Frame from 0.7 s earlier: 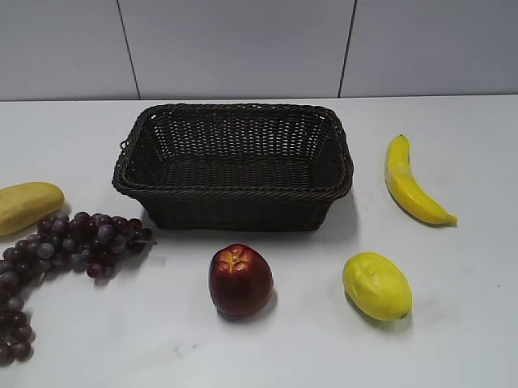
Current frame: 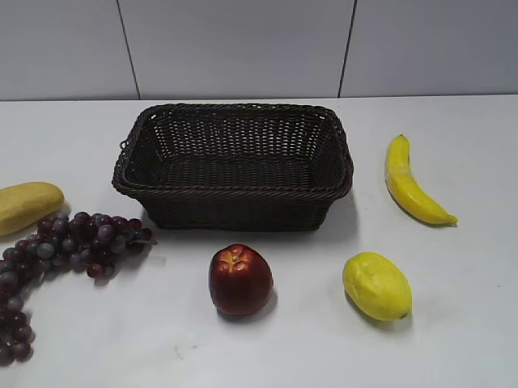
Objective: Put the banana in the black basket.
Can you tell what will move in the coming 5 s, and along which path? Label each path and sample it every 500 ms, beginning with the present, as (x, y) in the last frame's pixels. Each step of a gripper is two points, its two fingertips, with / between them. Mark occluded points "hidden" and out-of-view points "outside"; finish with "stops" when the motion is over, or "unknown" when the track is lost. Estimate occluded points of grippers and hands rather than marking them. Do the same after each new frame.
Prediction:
yellow banana: (411, 188) (411, 188) (411, 188) (414, 181) (425, 146) (437, 111) (293, 80) (233, 118) (228, 149) (228, 164) (227, 175)
robot's right gripper: outside outside (447, 126)/(488, 122) (388, 166)/(423, 162) (390, 194)/(410, 192) (408, 120)/(429, 116) (292, 76)/(304, 61) (245, 161)/(245, 144) (247, 167)/(249, 133) (337, 86)/(372, 71) (443, 73)/(485, 73)

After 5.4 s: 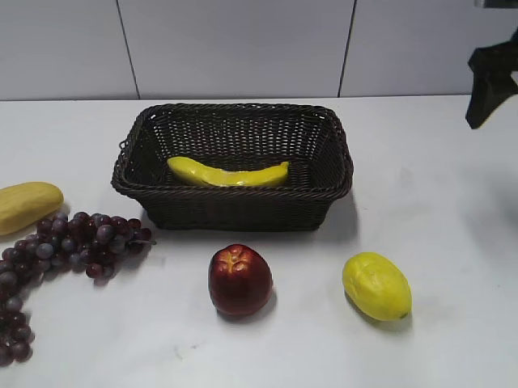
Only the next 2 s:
robot's right gripper: (475, 120)/outside outside outside outside outside

